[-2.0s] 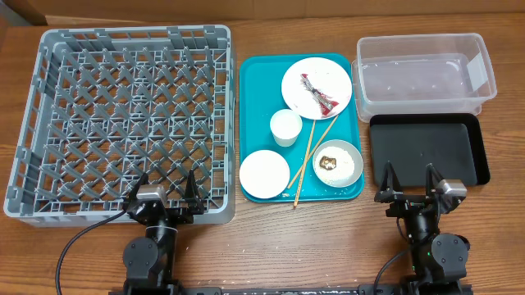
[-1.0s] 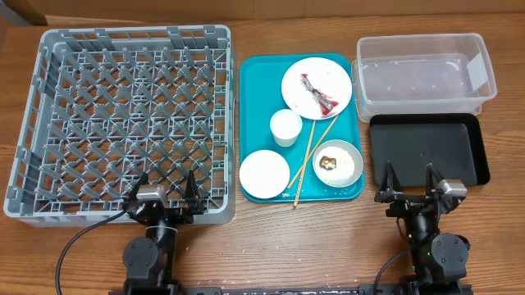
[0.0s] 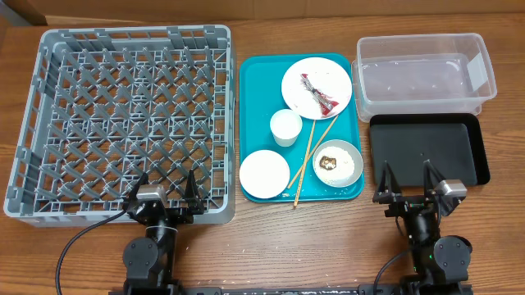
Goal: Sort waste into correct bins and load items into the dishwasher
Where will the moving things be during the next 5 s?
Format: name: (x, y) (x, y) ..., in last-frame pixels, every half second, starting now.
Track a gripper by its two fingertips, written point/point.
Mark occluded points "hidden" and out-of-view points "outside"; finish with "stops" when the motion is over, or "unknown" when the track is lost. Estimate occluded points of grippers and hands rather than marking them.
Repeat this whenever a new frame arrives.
red and silver wrapper: (319, 95) (319, 95) (319, 95) (319, 95) (320, 96) (321, 97) (325, 84) (330, 72) (387, 70) (387, 87) (374, 84)
white paper napkin: (322, 87) (322, 87) (322, 87) (322, 87) (322, 87) (322, 87) (322, 70) (322, 52) (386, 57) (391, 83) (400, 75)
robot's right gripper: (385, 163)/(425, 162) (396, 152)/(444, 146) (384, 87)/(434, 83) (357, 47)/(400, 48) (304, 58)/(341, 47) (302, 88)/(333, 77) (314, 95)/(319, 93) (327, 57)/(327, 57) (404, 58)/(404, 58) (389, 69)/(407, 82) (390, 50)/(419, 68)

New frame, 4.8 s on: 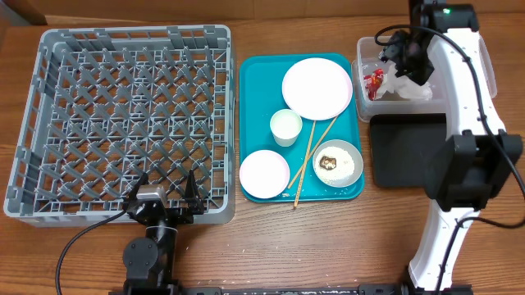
white paper napkin: (404, 84) (393, 62) (384, 72) (381, 79) stops
grey bowl: (338, 163) (338, 163) (338, 163) (338, 163) (338, 163) (338, 163) (338, 163) (340, 166) (354, 158) (384, 140) (393, 131)
white rice: (336, 164) (336, 164) (336, 164) (336, 164) (336, 164) (336, 164) (336, 164) (338, 167) (352, 160) (386, 143) (402, 151)
brown food scrap: (328, 162) (328, 162) (328, 162) (328, 162) (328, 162) (328, 162) hidden (333, 169) hidden (402, 141) (399, 143)
robot's right gripper: (388, 62)/(411, 77) (394, 41)/(418, 55) (381, 36)/(412, 41) (363, 63)/(390, 69) (313, 124)/(332, 126) (305, 165)/(320, 163) (311, 171)/(322, 169) (318, 172)/(318, 172) (321, 165)/(321, 165) (375, 128)/(376, 128) (394, 128)/(394, 128)

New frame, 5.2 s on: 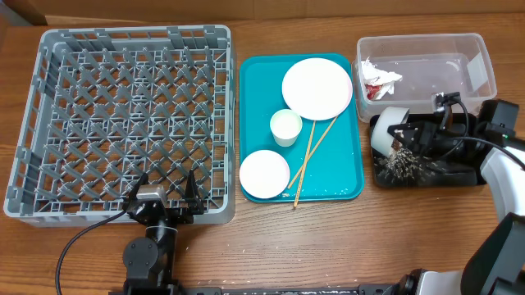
grey bowl: (390, 131) (401, 128) (411, 127) (412, 121) (403, 116) (363, 129) (339, 152) (340, 164) (338, 161) stops
brown food scrap: (397, 145) hidden (413, 158) (413, 158) (413, 158) hidden hidden (413, 158) hidden hidden hidden
robot's right gripper: (389, 130)/(389, 130) (409, 122)/(409, 122) (420, 121)/(420, 121) (424, 116)/(424, 116) (419, 115)/(419, 115) (361, 114)/(361, 114) (318, 150)/(318, 150) (319, 162)/(323, 162) (308, 164)/(319, 165) (291, 124)/(306, 126) (296, 132)/(301, 133)

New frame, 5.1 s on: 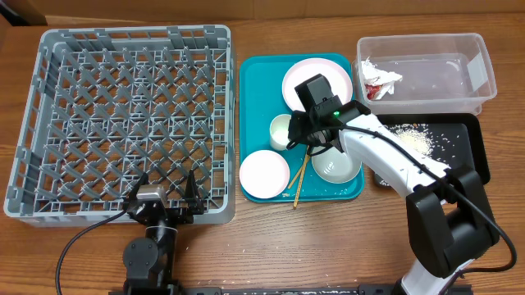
white cup: (285, 132) (311, 114) (337, 104) (328, 112) (315, 120) (286, 124) (272, 127) (271, 127) (272, 125) (272, 122) (260, 107)
robot's left gripper: (147, 175)/(190, 172) (148, 175)/(190, 172) (157, 167)/(196, 163) (208, 113)/(235, 104) (248, 133)/(255, 103) (275, 143)/(278, 125) (276, 141)/(278, 131) (271, 137)/(272, 122) (271, 133)/(271, 122) (271, 128)/(271, 119) (258, 115)/(259, 107)
robot's right gripper: (298, 132)/(300, 133) (310, 134)/(310, 134) (355, 112)/(355, 112) (347, 111)/(347, 111) (334, 120)/(334, 120) (293, 123)/(293, 123) (285, 128)/(285, 128) (284, 130)/(284, 130) (284, 131)/(284, 131) (285, 130)/(286, 131) (328, 101)/(327, 102)

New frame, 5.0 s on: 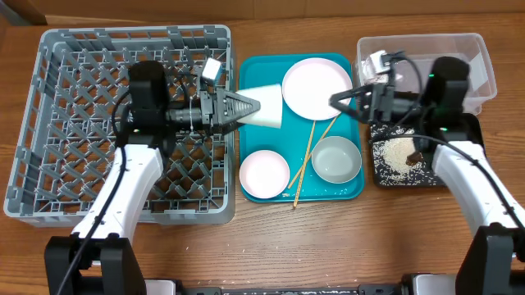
white cup: (259, 107) (235, 105) (195, 143) (195, 173) (205, 187) stops
small pink bowl: (264, 174) (264, 174) (264, 174) (264, 174) (264, 174) (264, 174) (264, 174) (266, 174) (269, 173) (272, 173) (272, 164)
robot's left gripper: (256, 113)/(258, 105) (224, 110)/(237, 98) (168, 154)/(195, 146) (182, 176)/(208, 172) (190, 190)/(213, 186) (186, 181)/(221, 175) (190, 167)/(222, 164) (242, 118)/(273, 136) (254, 145)/(270, 161) (259, 156)/(262, 160) (256, 149)/(256, 149)
robot's right gripper: (331, 99)/(330, 101) (333, 102)/(332, 107) (330, 101)/(336, 111) (330, 103)/(337, 112) (330, 105)/(338, 114) (334, 106)/(345, 115) (351, 121)/(373, 126) (358, 143)/(388, 154) (359, 146)/(391, 157) stops

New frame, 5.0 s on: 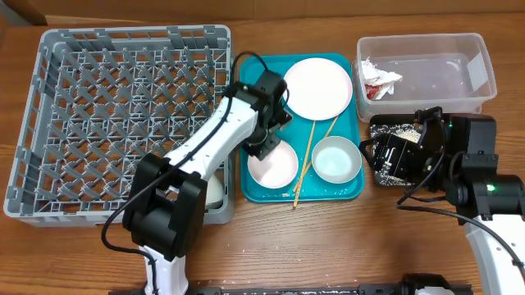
small pink bowl: (272, 164) (249, 116) (196, 84) (172, 60) (178, 59) (177, 69) (187, 77) (200, 85) (208, 90) (210, 92) (212, 93)
robot's left gripper: (256, 149)/(256, 149) (227, 101)/(227, 101) (166, 86)/(166, 86) (155, 64)/(155, 64) (172, 64)/(172, 64) (167, 70)/(167, 70) (177, 71)/(177, 71) (186, 76)/(202, 83) (192, 87)/(221, 100) (256, 79)/(292, 88) (315, 133)/(339, 137)

